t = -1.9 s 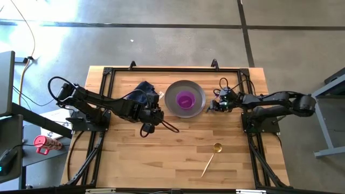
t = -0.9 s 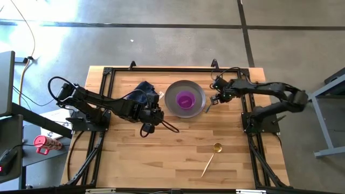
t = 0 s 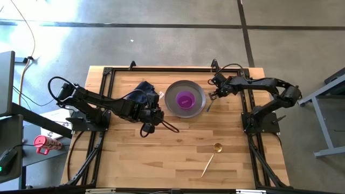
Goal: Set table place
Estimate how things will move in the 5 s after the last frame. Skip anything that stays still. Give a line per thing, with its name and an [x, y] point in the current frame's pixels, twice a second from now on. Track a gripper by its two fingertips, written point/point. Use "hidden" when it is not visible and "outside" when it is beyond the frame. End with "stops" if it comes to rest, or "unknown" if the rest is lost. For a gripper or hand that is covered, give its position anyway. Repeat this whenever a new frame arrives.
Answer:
fork with gray handle: [213, 100] [215, 98] [215, 98] [215, 98] [216, 100] [219, 103] [220, 103] [220, 103] stops
robot's right gripper: [219, 94]/[219, 94] [215, 93]/[215, 93] [210, 98]/[210, 98] [212, 99]/[212, 99] [213, 103]/[213, 103] [215, 100]/[215, 100] [223, 99]/[223, 99] [221, 102]/[221, 102] [220, 100]/[220, 100] [222, 101]/[222, 101] [220, 104]/[220, 104]

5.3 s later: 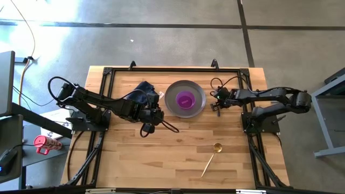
fork with gray handle: [217, 102] [212, 101] stops
robot's right gripper: [219, 103]/[219, 103] [215, 100]/[215, 100] [216, 107]/[216, 107] [213, 108]/[213, 108] [211, 97]/[211, 97] [208, 94]/[208, 94] [206, 94]/[206, 94] [206, 91]/[206, 91] [206, 91]/[206, 91] [210, 91]/[210, 91] [209, 90]/[209, 90]

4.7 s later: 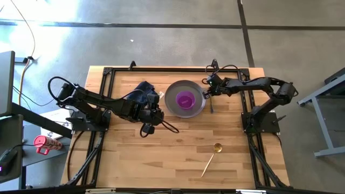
gold spoon: [212, 159] [212, 159] [212, 159] [212, 159] [212, 159] [212, 159] [208, 156] [203, 144] [198, 127] [194, 110] [192, 106]
robot's left gripper: [161, 110]/[160, 115] [161, 110]/[160, 115] [161, 110]/[160, 116] [161, 110]/[160, 116] [161, 110]/[160, 116] [161, 110]/[161, 116] [163, 110]/[163, 116] [178, 118]/[178, 124] [178, 112]/[178, 117] [182, 111]/[182, 117] [185, 114]/[185, 119]
robot's right gripper: [211, 91]/[211, 91] [209, 90]/[209, 90] [218, 110]/[218, 110] [224, 129]/[227, 128] [219, 146]/[223, 143] [219, 147]/[222, 145] [218, 148]/[219, 147] [207, 131]/[207, 131] [204, 100]/[204, 100] [201, 99]/[201, 99] [198, 97]/[198, 97]

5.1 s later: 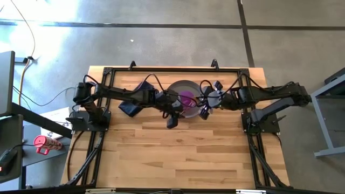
gold spoon: [192, 106] [191, 106] hidden hidden [176, 91] [177, 92] [175, 91] [177, 93] [178, 94] stops
robot's left gripper: [185, 113]/[185, 118] [184, 114]/[184, 114] [171, 112]/[171, 112] [166, 91]/[166, 92] [164, 94]/[164, 94] [168, 94]/[168, 94] [164, 91]/[164, 92] [167, 93]/[166, 93] [168, 95]/[168, 95] [169, 94]/[168, 96] [174, 88]/[172, 92]
robot's right gripper: [198, 97]/[198, 97] [199, 100]/[199, 99] [201, 105]/[204, 100] [213, 92]/[217, 87] [225, 85]/[230, 80] stops

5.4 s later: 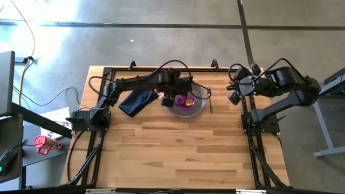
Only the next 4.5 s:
robot's left gripper: [174, 86]/[172, 91] [160, 97]/[160, 97] [145, 115]/[145, 115] [135, 114]/[135, 114] [132, 108]/[132, 108] stops
robot's right gripper: [229, 82]/[230, 80] [228, 101]/[228, 101] [227, 108]/[227, 108] [223, 110]/[223, 110] [220, 102]/[220, 102] [217, 105]/[217, 105] stops

